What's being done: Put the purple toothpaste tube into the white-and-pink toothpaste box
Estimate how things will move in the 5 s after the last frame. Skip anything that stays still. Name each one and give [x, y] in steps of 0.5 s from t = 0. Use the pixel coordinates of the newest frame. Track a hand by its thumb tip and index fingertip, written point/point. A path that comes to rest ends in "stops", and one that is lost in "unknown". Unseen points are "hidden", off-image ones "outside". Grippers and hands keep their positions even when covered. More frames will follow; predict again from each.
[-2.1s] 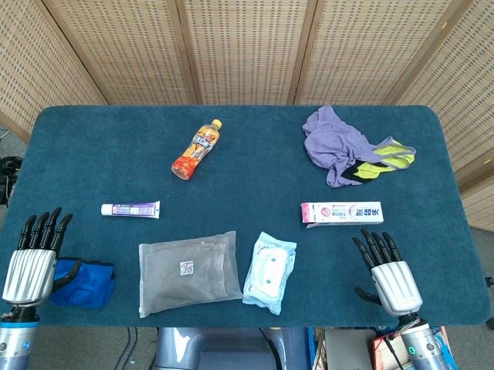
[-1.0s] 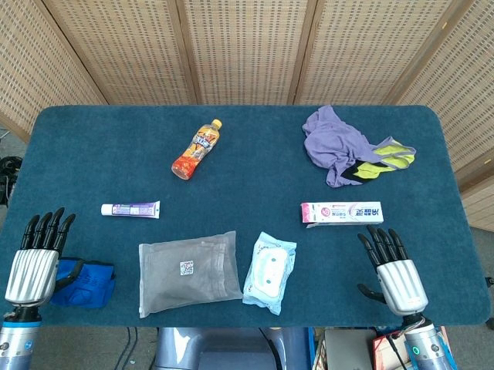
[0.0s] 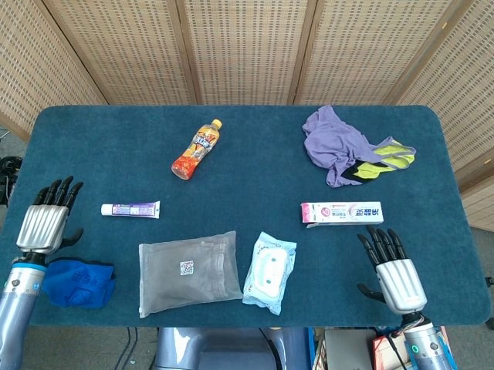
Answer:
purple toothpaste tube: [130, 210] [130, 210] [130, 210] [130, 210] [133, 209] [137, 207] [136, 198] [127, 190] stops
left robot hand: [82, 228]/[83, 183] [89, 224]/[92, 182] [103, 225]/[106, 190] [112, 224]/[115, 194] [120, 222]/[122, 196] [127, 218]/[128, 199] [126, 207]/[129, 185] [116, 199]/[118, 177] stops
right robot hand: [358, 285]/[358, 234] [357, 285]/[357, 235] [357, 284]/[357, 234] [358, 283]/[359, 233] [359, 283]/[360, 233] [360, 282]/[361, 232] [358, 283]/[360, 232] [341, 271]/[336, 218] [326, 247]/[320, 197] [327, 233]/[320, 187] [335, 233]/[332, 194]

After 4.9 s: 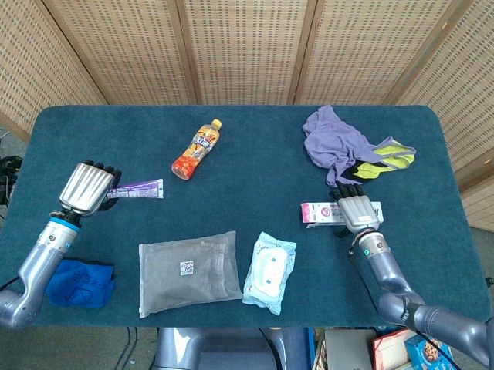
purple toothpaste tube: [128, 190] [128, 192] [132, 193] [141, 194] [166, 200] [182, 207] [188, 212] [196, 218] [206, 218] [213, 220] [223, 222]
white-and-pink toothpaste box: [342, 214] [343, 214] [335, 218] [312, 215] [284, 214] [274, 215] [272, 216] [271, 217] [269, 219] [266, 220] [261, 223]
left robot hand: [117, 199]/[120, 177] [117, 200]/[121, 178] [121, 201]/[124, 179] [129, 202]/[133, 180] [153, 209]/[157, 185] [169, 215]/[174, 190] [175, 221]/[182, 194] [184, 226]/[192, 198] [193, 225]/[201, 198] [200, 227]/[207, 200] [207, 230]/[215, 202]
right robot hand: [334, 234]/[330, 193] [338, 231]/[337, 197] [329, 231]/[331, 201] [303, 229]/[308, 197] [277, 229]/[282, 195] [266, 230]/[271, 195] [265, 231]/[270, 196] [263, 232]/[268, 198] [261, 234]/[265, 199] [258, 236]/[262, 201] [254, 238]/[258, 203]

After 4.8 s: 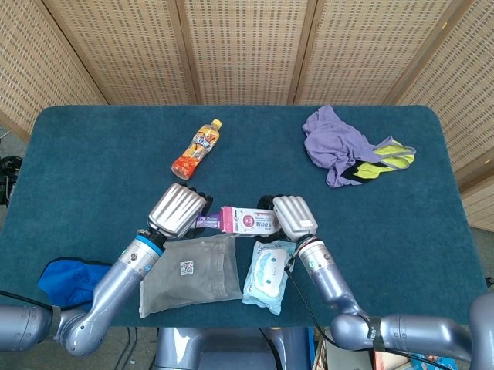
purple toothpaste tube: [219, 221] [228, 224] [233, 225] [236, 220] [242, 210] [266, 187] hidden hidden hidden hidden hidden
white-and-pink toothpaste box: [262, 222] [259, 224] [256, 226] [258, 222] [265, 216] [291, 201] [316, 195] [342, 206] [376, 232] [364, 246] [355, 247]
left robot hand: [205, 228]/[211, 201] [211, 232]/[220, 204] [215, 234]/[229, 192] [211, 228]/[232, 177] [204, 223]/[225, 177] [178, 223]/[191, 173] [157, 223]/[168, 173] [147, 225]/[156, 176] [135, 230]/[142, 182] [134, 235]/[141, 187] [130, 237]/[135, 187]
right robot hand: [255, 237]/[259, 203] [252, 239]/[255, 204] [251, 240]/[252, 205] [254, 237]/[258, 202] [262, 231]/[269, 197] [282, 215]/[296, 187] [303, 204]/[319, 177] [328, 215]/[343, 187] [364, 242]/[374, 215] [355, 256]/[362, 227] [350, 259]/[356, 208]

